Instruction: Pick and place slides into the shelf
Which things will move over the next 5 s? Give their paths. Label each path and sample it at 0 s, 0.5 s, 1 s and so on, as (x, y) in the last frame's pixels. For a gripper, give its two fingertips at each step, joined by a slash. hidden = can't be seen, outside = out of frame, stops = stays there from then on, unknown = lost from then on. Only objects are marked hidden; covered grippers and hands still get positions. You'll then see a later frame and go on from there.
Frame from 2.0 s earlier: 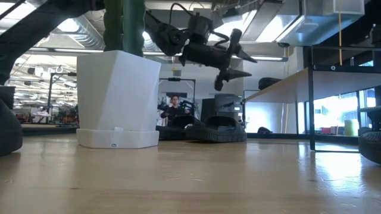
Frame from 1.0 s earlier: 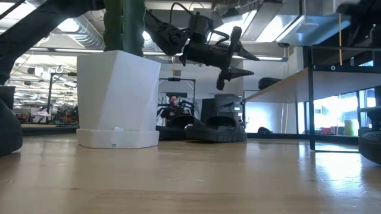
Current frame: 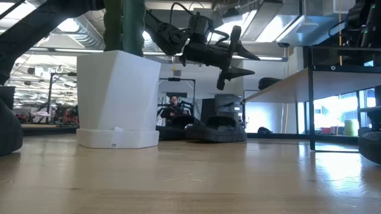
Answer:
black slide sandal: (283, 81) (283, 81) (283, 81) (283, 81) (283, 81) (283, 81) (282, 81) (279, 81) (276, 80) (274, 79) (269, 79)
robot's left gripper: (256, 72)/(261, 60) (255, 77)/(260, 65) (248, 83)/(253, 71) (254, 89)/(257, 76) (256, 87)/(259, 75) (256, 87)/(259, 75) (257, 87)/(259, 74) (257, 87)/(259, 75) (256, 88)/(258, 76) (256, 84)/(257, 81) (247, 84)/(248, 81)
robot's right gripper: (361, 82)/(380, 83) (360, 88)/(380, 89) (361, 88)/(380, 89) (360, 88)/(379, 89) (364, 88)/outside (359, 88)/(378, 89) (350, 89)/(367, 91) (340, 86)/(356, 90) (333, 84)/(347, 89) (333, 84)/(348, 88) (339, 81)/(354, 85)

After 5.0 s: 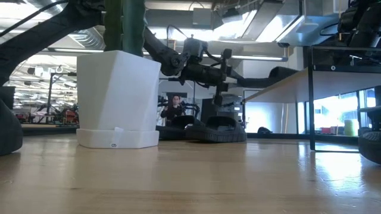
black slide sandal: (269, 79) (265, 83) stops
robot's left gripper: (247, 84)/(248, 81) (244, 89)/(245, 84) (245, 89)/(246, 83) (246, 90)/(248, 80) (247, 84)/(249, 72) stops
robot's right gripper: (339, 81)/(354, 85) (339, 81)/(354, 85) (339, 81)/(354, 85) (339, 81)/(354, 85) (347, 71)/(362, 72) (354, 17)/(370, 18) outside outside outside outside outside

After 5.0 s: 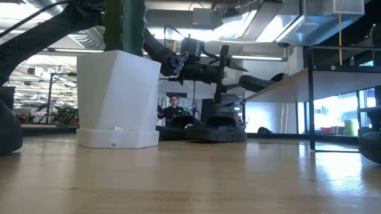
robot's left gripper: (248, 84)/(250, 71) (248, 84)/(250, 71) (248, 84)/(250, 71) (248, 84)/(250, 71) (248, 84)/(250, 71) (247, 84)/(249, 71) (247, 84)/(249, 71) (248, 83)/(250, 70) (251, 78)/(252, 64) (253, 66)/(252, 52) (250, 46)/(246, 32)
robot's right gripper: outside outside outside (241, 36)/(247, 45) (264, 62)/(272, 66) (271, 75)/(281, 76) (272, 85)/(282, 86) (271, 89)/(282, 89) (268, 89)/(279, 90) (267, 87)/(278, 87) (268, 67)/(279, 70)

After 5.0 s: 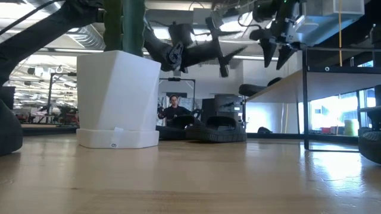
robot's left gripper: (249, 44)/(246, 30) outside outside outside outside outside outside outside outside outside outside
robot's right gripper: (268, 66)/(279, 69) (260, 59)/(269, 63) (255, 58)/(264, 62) (250, 55)/(258, 60) (245, 53)/(253, 57) (244, 53)/(252, 56) (243, 52)/(251, 55) stops

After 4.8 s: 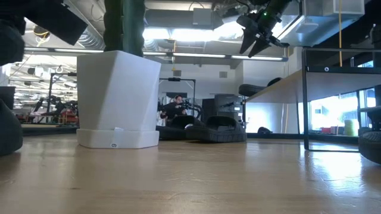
black slide sandal: (7, 128) hidden hidden hidden hidden hidden hidden (220, 7) (228, 30) (239, 47) (246, 49)
robot's left gripper: outside outside outside outside outside outside outside outside (233, 24)/(233, 24) (247, 46)/(247, 46) (251, 35)/(251, 35)
robot's right gripper: (242, 51)/(250, 55) (240, 49)/(247, 53) (240, 49)/(247, 53) (239, 49)/(247, 53) (239, 49)/(247, 53) (239, 49)/(246, 54) (249, 41)/(257, 48) (265, 11)/(273, 20) (265, 12)/(273, 22) (274, 20)/(284, 29) (277, 21)/(286, 30)

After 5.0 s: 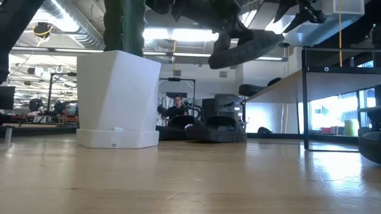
black slide sandal: (246, 49) (246, 46) (247, 45) (248, 44) (250, 44) (262, 38) (286, 30) (298, 42) (301, 55) (302, 59) (307, 63)
robot's left gripper: (251, 35)/(251, 35) (251, 31)/(251, 31) (251, 29)/(251, 29) (252, 28)/(252, 29) (253, 27)/(253, 29) (249, 31)/(250, 38) (238, 28)/(241, 35) (235, 22)/(238, 24) (233, 30)/(235, 32) (231, 34)/(233, 35) (227, 41)/(229, 41)
robot's right gripper: (277, 21)/(286, 30) (275, 24)/(286, 33) (272, 30)/(279, 36) (277, 33)/(279, 34) (277, 33)/(278, 35) (286, 20)/(287, 21) (319, 11)/(320, 12) (341, 26)/(343, 27) (339, 48)/(341, 50) (338, 45)/(340, 46) (351, 53)/(353, 54)

